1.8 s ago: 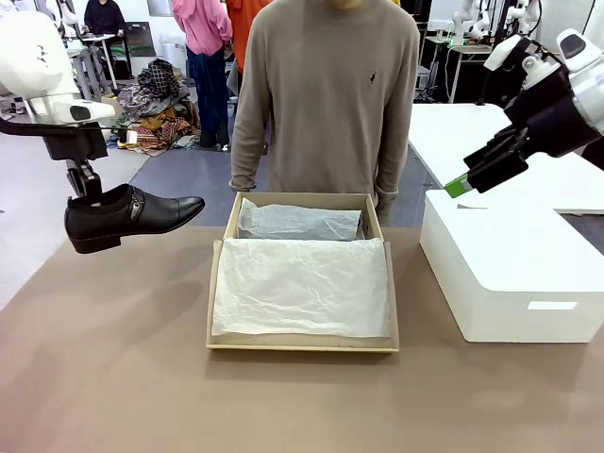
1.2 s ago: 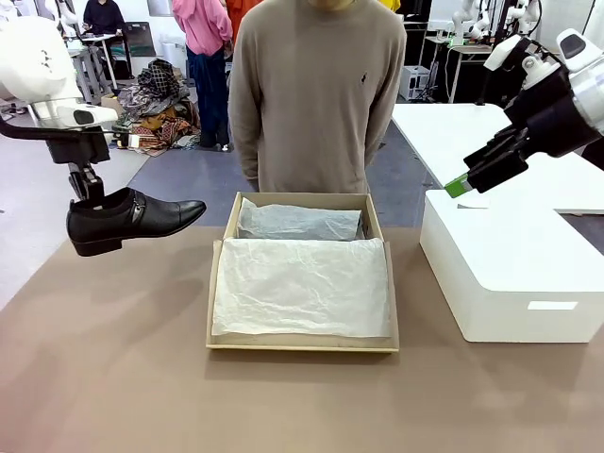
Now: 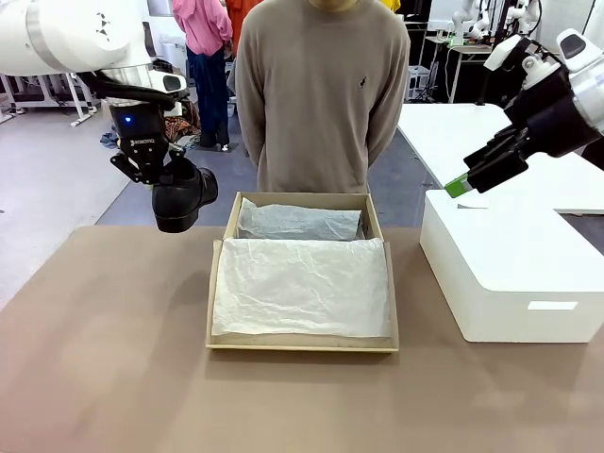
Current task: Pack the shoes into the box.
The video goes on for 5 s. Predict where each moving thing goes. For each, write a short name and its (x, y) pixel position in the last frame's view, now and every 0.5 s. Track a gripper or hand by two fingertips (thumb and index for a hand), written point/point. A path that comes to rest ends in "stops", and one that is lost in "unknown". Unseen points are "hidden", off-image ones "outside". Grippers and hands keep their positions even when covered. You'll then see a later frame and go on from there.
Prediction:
black leather shoe: (182, 195) (179, 195) (213, 188) (246, 180) (257, 177) (265, 181) (288, 186) (298, 192) (300, 197) (302, 204) (305, 213)
robot's left gripper: (164, 200)/(162, 200) (160, 200)/(158, 200) (195, 193)/(193, 194) (241, 181)/(239, 181) (250, 181)/(249, 182) (256, 183)/(254, 183) (300, 185)/(299, 186) (322, 202)/(321, 203) (322, 202)/(321, 203) (332, 208)/(332, 209) (336, 216)/(336, 217)

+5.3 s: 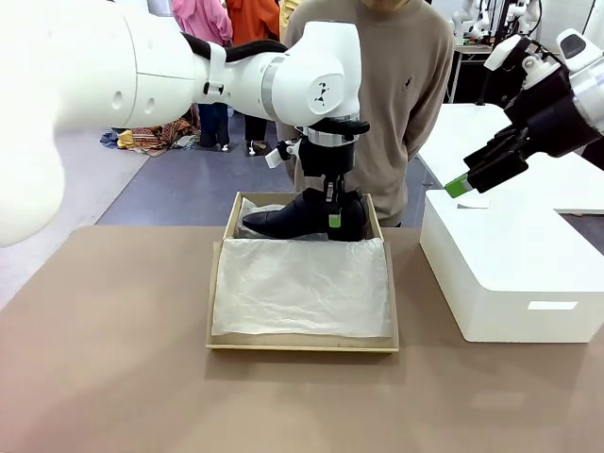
black leather shoe: (307, 218) (306, 222) (311, 225) (309, 235) stops
hand on the right: outside outside outside outside outside outside outside outside outside (406, 217)/(410, 228) (358, 170)/(358, 182)
robot's left gripper: (338, 223)/(337, 223) (336, 228)/(335, 229) (341, 230)/(341, 231) (344, 231)/(344, 233) (345, 212)/(343, 227) (332, 186)/(329, 208) (340, 191)/(337, 214) (340, 191)/(337, 214) (302, 182)/(276, 197) (266, 172)/(221, 179) (267, 175)/(222, 182)

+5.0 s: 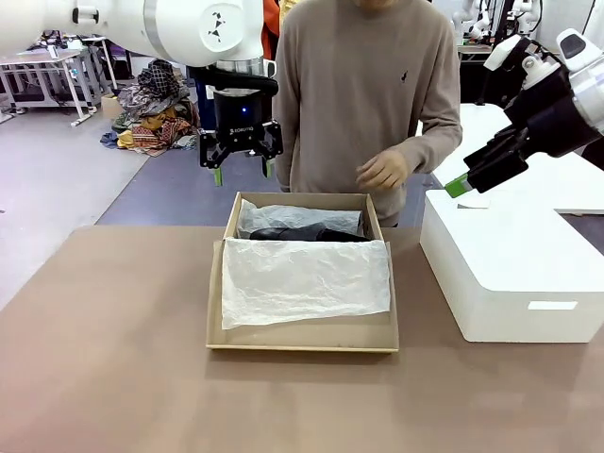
black leather shoe: (309, 240) (309, 240) (307, 230) (300, 224) (295, 223) (299, 237) (300, 240) (301, 242) hidden hidden hidden
white tissue paper sheet: (305, 279) (305, 279) (305, 279) (305, 279) (305, 279) (304, 277) (302, 268) (301, 259) (304, 218) (302, 223) (302, 225)
hand on the left: outside outside outside outside outside outside outside outside (290, 121)/(291, 128) (287, 188)/(272, 196) (275, 209)/(258, 218)
hand on the right: (358, 170)/(358, 182) (325, 226)/(332, 238) (319, 208)/(326, 218) (310, 209)/(316, 219) (303, 216)/(310, 225) (308, 240)/(316, 249) (311, 243)/(317, 252) (314, 247)/(319, 256) (307, 195)/(307, 204) (313, 188)/(319, 209) (314, 186)/(324, 211)
robot's left gripper: (267, 175)/(222, 182) (260, 179)/(213, 179) (210, 176)/(176, 160) (182, 187)/(175, 165) (167, 190)/(171, 168) (169, 190)/(172, 168) (168, 189)/(171, 170) (171, 181)/(174, 174) (174, 177)/(174, 177) stops

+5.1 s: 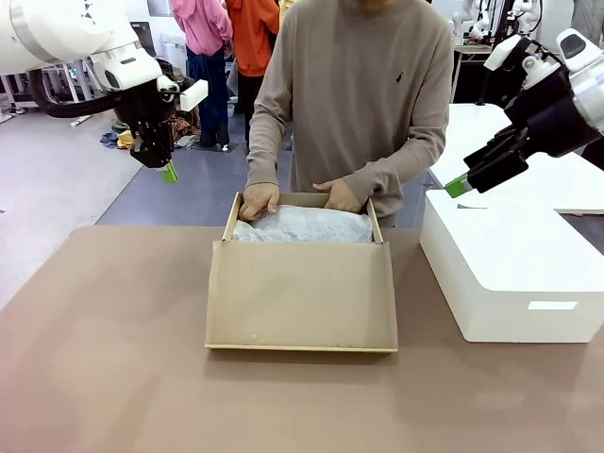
hand on the left: (273, 210)/(256, 219) (307, 150)/(303, 160) (335, 158)/(331, 169) outside outside outside outside outside outside outside outside
hand on the right: (313, 186)/(324, 211) (346, 135)/(358, 145) (362, 163)/(370, 173) (384, 222)/(390, 233) outside outside outside outside outside outside outside
robot's left gripper: (173, 180)/(173, 180) (176, 193)/(176, 193) (180, 213)/(180, 213) (186, 225)/(186, 225) (185, 226)/(185, 226) (193, 237)/(193, 237) (201, 248)/(201, 248) (206, 259)/(206, 259) (212, 271)/(212, 271) (220, 279)/(220, 279) (222, 286)/(222, 286)

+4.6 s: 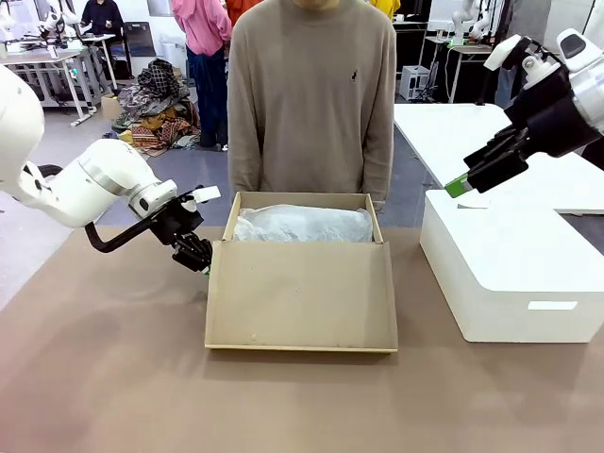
cardboard shoe box with hinged lid: (302, 274) (303, 273) (304, 262) (305, 244) (306, 215) (303, 236) stops
robot's left gripper: (221, 281)/(221, 281) (222, 288)/(222, 288) (223, 287)/(223, 287) (225, 266)/(225, 266) (228, 233)/(228, 233) (236, 199)/(236, 199) (232, 198)/(232, 198) (233, 198)/(233, 198) (233, 193)/(233, 193) (208, 189)/(207, 187) (184, 198)/(177, 189)
robot's right gripper: (466, 168)/(450, 190) (466, 168)/(450, 190) (466, 168)/(450, 190) (466, 168)/(450, 190) (466, 168)/(450, 190) (466, 168)/(450, 190) (466, 168)/(450, 190) (466, 168)/(450, 190) (460, 161)/(443, 184) (418, 141)/(399, 158) (373, 144)/(362, 151)

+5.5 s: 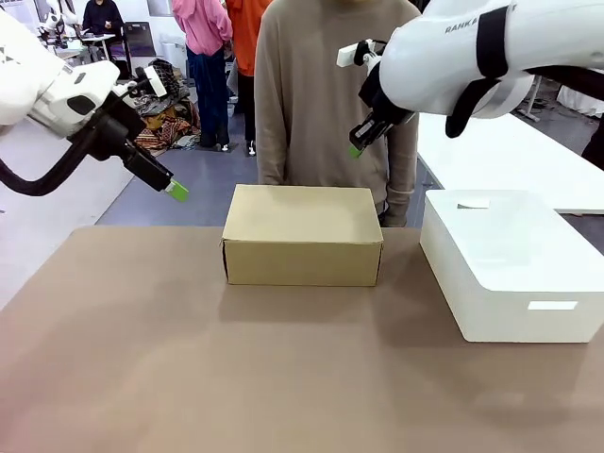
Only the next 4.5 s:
robot's left gripper: (184, 195)/(171, 177) (187, 196)/(175, 175) (188, 197)/(175, 176) (182, 184)/(164, 165) stops
robot's right gripper: (352, 155)/(351, 155) (351, 158)/(350, 159) (348, 161)/(348, 161) (325, 169)/(324, 169) (317, 181)/(317, 181) (309, 200)/(309, 200) (308, 198)/(307, 198) (313, 173)/(313, 173) (340, 191)/(339, 191) (399, 205)/(390, 213)

